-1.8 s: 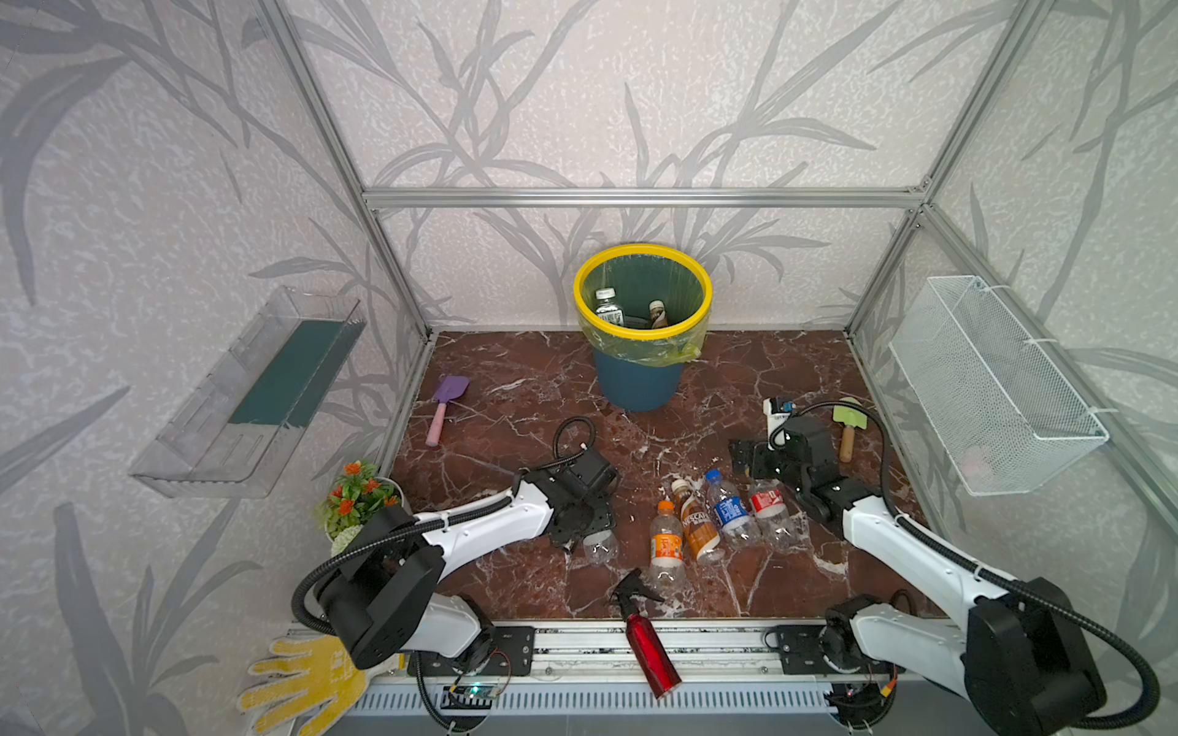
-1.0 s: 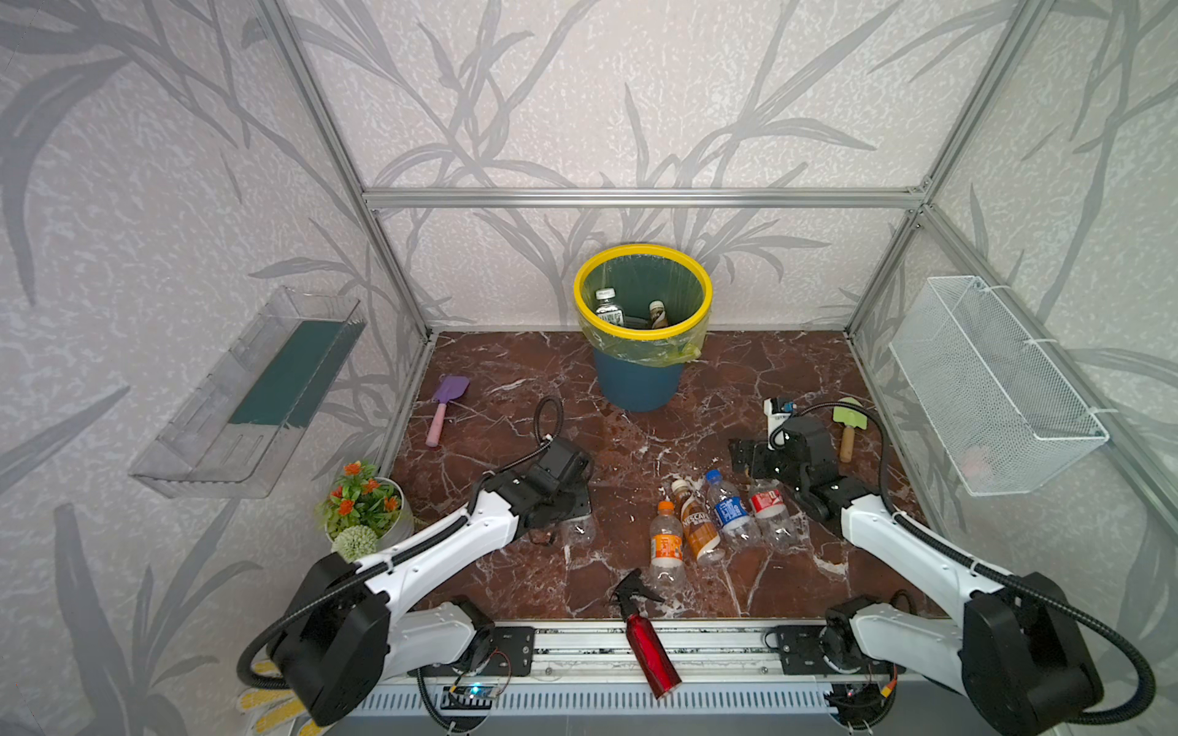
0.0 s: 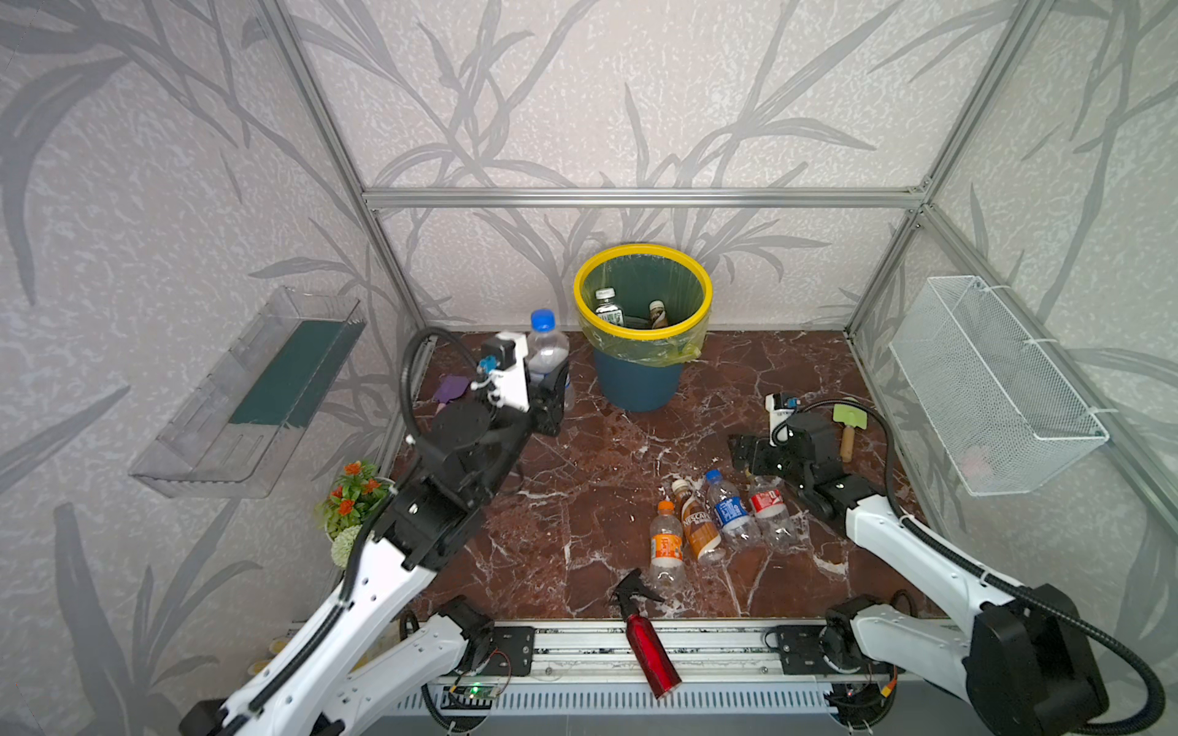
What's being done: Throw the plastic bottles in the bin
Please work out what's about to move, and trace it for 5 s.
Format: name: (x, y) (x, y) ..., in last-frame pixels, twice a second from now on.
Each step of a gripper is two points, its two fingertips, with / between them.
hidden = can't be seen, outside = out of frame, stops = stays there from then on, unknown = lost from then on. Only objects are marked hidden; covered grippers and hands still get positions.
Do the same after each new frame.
clear bottle with blue cap: (547, 361) (644, 304) (643, 311) stops
orange-label bottle with orange cap: (666, 543) (666, 543) (666, 543) (666, 543) (666, 543) (663, 544) (654, 546) (649, 538) (652, 519) (656, 501) (694, 470)
robot's left gripper: (542, 356)/(569, 363) (593, 244)/(643, 256) (506, 347)/(563, 358) (512, 395)/(562, 405) stops
robot's right gripper: (728, 438)/(769, 439) (737, 436)/(778, 438) (698, 447)/(741, 439) (671, 512)/(717, 503) (649, 530)/(693, 526) (636, 545)/(677, 540) (629, 549)/(667, 546) (629, 539)/(656, 534) (633, 545)/(662, 537) (634, 522)/(657, 513) (672, 464)/(696, 455)

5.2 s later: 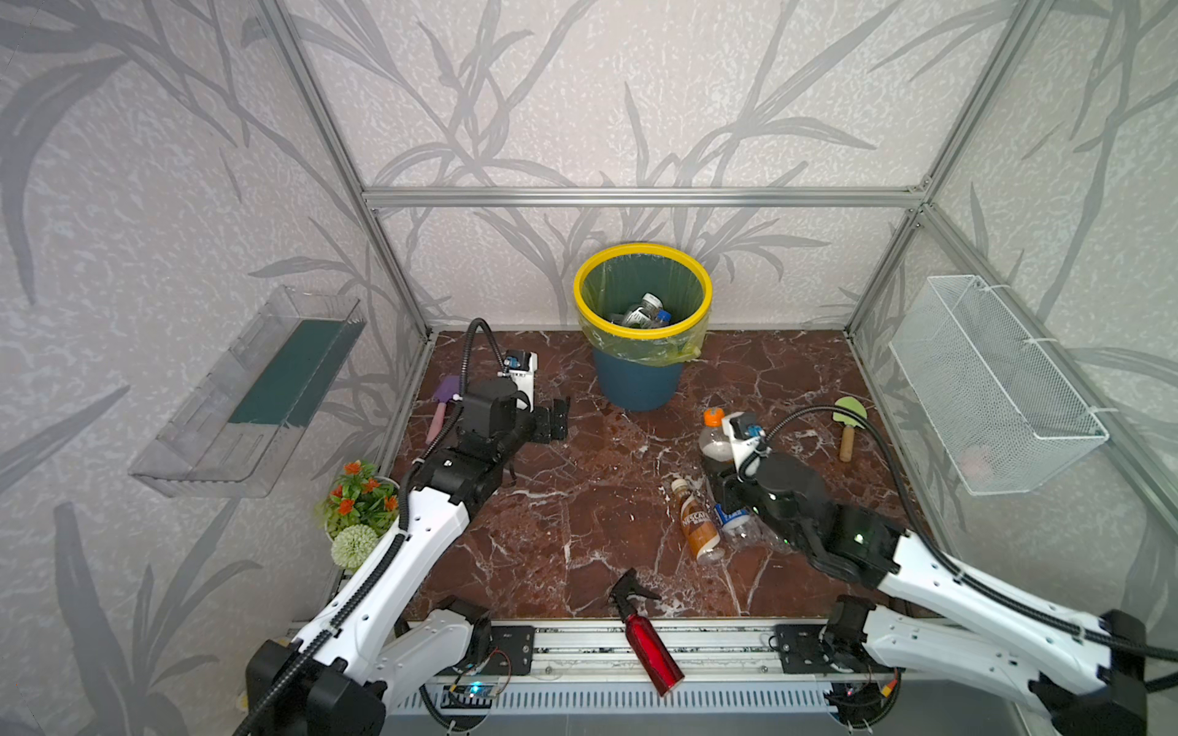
orange-label bottle with orange cap: (718, 454) (710, 298) (602, 304) (615, 320) stops
brown bottle with white cap: (698, 523) (698, 523) (698, 523) (698, 523) (698, 523) (698, 523) (692, 523) (674, 524) (657, 526) (641, 523) (629, 519)
blue-label bottle with blue cap: (731, 510) (731, 510) (731, 510) (731, 510) (731, 510) (731, 510) (723, 510) (702, 511) (688, 513) stops
red-label bottle with yellow cap: (771, 510) (771, 510) (771, 510) (771, 510) (771, 510) (771, 510) (758, 508) (747, 505) (735, 502) stops
robot's left gripper: (523, 394)/(569, 400) (534, 394)/(576, 398) (536, 408)/(578, 413) (560, 415)/(599, 422) (572, 423)/(612, 430) (603, 462)/(641, 468) (620, 483)/(659, 489) (620, 488)/(659, 492) (618, 494)/(658, 497) (618, 512)/(656, 524) (605, 519)/(640, 534)
robot's right gripper: (701, 457)/(726, 447) (683, 303)/(713, 292) (670, 344)/(715, 326) (754, 413)/(804, 408) (755, 468)/(802, 471) (750, 499)/(794, 506) (733, 502)/(772, 511) (717, 510)/(756, 516) (708, 506)/(747, 512) (710, 494)/(750, 498) (713, 487)/(752, 491)

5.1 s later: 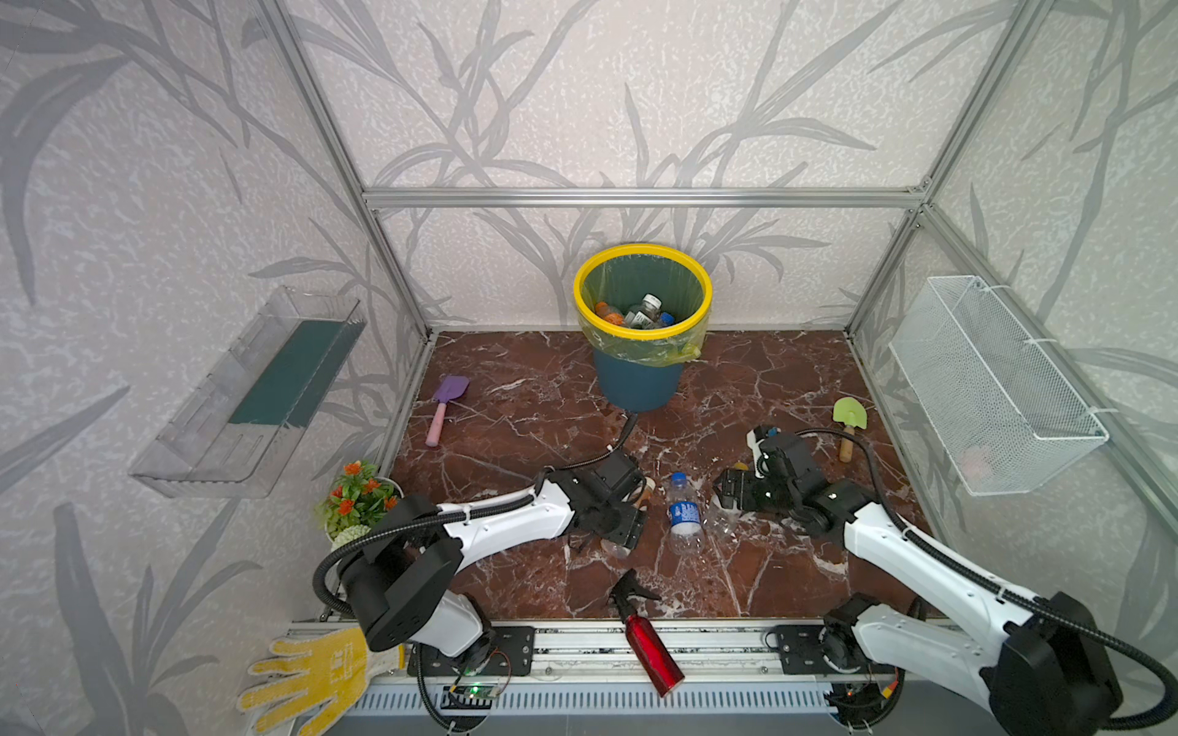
brown bottle with white cap: (628, 519) (622, 510) (616, 471) (579, 431) (569, 364) (620, 297) (648, 287) (655, 293) stops
robot's left gripper: (605, 519)/(640, 533) (606, 519)/(630, 530) (602, 501)/(625, 511) (565, 442)/(591, 453) (551, 392)/(580, 407) (597, 245)/(648, 260) (516, 333)/(575, 352) (516, 399)/(567, 414) (524, 401)/(572, 413) stops
robot's right gripper: (713, 486)/(753, 490) (718, 483)/(758, 487) (719, 482)/(760, 486) (717, 480)/(757, 483) (720, 474)/(760, 477) (721, 467)/(761, 469) (708, 462)/(749, 461) (675, 477)/(716, 466) (662, 500)/(701, 490) (663, 510)/(698, 501) (665, 506)/(690, 500)

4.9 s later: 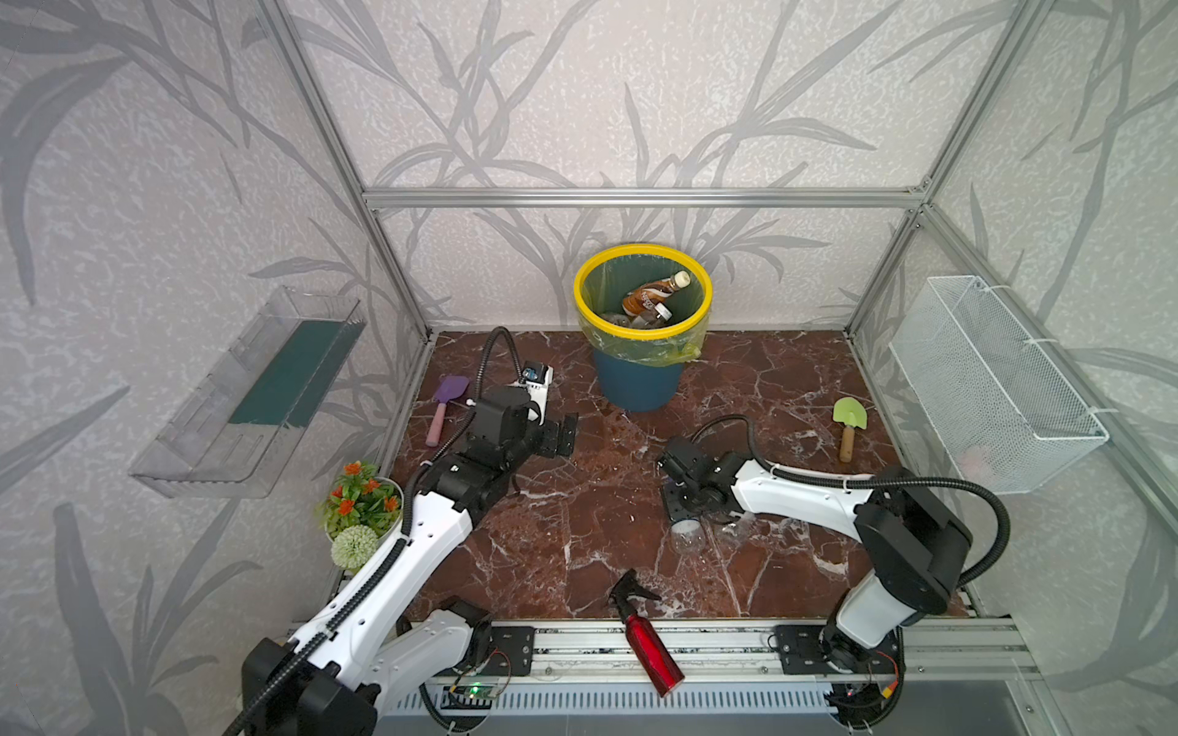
blue-label bottle with blue cap: (685, 510) (685, 489) (735, 439) (707, 301) (662, 243) (640, 278) (630, 294) stops
robot's right gripper: (666, 507)/(691, 501) (664, 487)/(689, 481) (708, 430)/(734, 421) (702, 344)/(735, 328) (627, 290)/(676, 270) (708, 331)/(762, 320) (763, 420)/(815, 430) (744, 458)/(791, 472) (733, 471)/(779, 486) (730, 479)/(775, 495) (721, 486)/(761, 500)

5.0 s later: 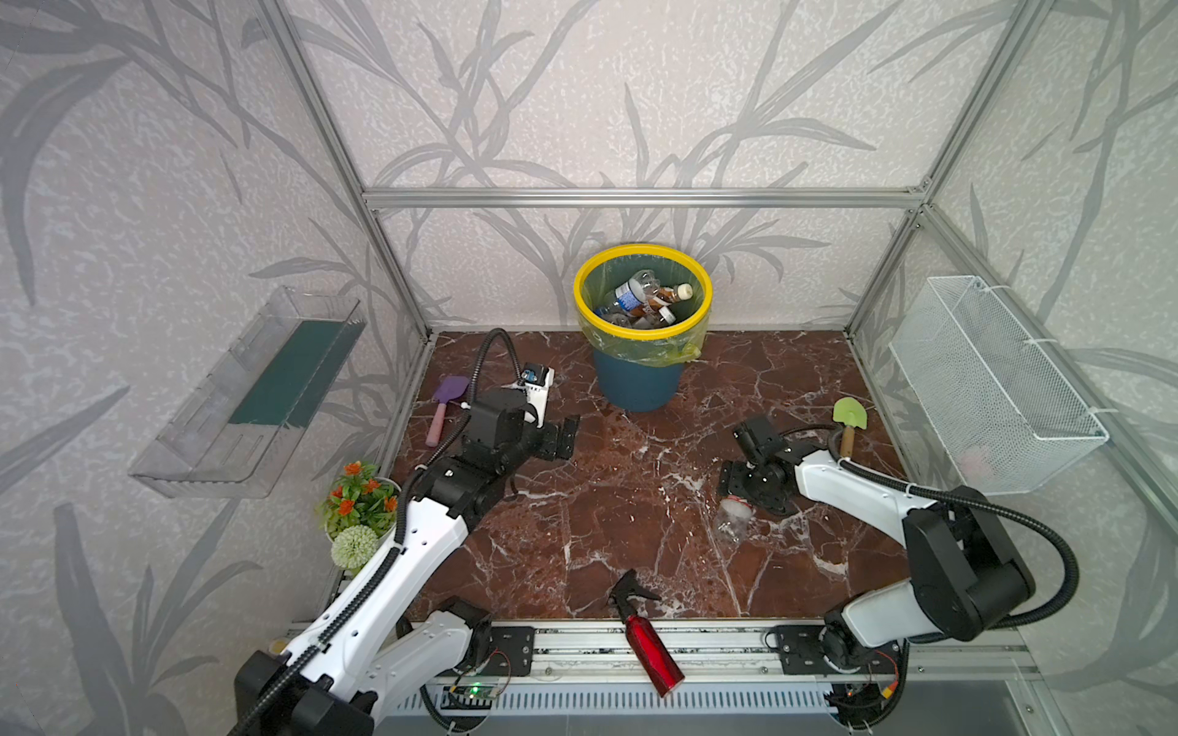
red-label bottle with yellow cap: (738, 504) (738, 503) (738, 499) (744, 478) (784, 442) (731, 289) (656, 255) (611, 280) stops
robot's left gripper: (532, 405)/(578, 418) (533, 405)/(579, 419) (535, 406)/(580, 420) (535, 406)/(581, 420) (539, 404)/(584, 414) (528, 405)/(573, 410) (517, 420)/(564, 422) (517, 411)/(564, 411) (465, 433)/(514, 418) (433, 443)/(480, 423) (443, 442)/(489, 427)
robot's right gripper: (721, 487)/(760, 500) (721, 491)/(753, 504) (721, 490)/(747, 500) (724, 469)/(751, 479) (766, 420)/(796, 423) (743, 320)/(774, 315) (662, 286)/(703, 279) (743, 318)/(787, 320) (770, 420)/(818, 425) (781, 427)/(830, 433) (768, 429)/(815, 431)

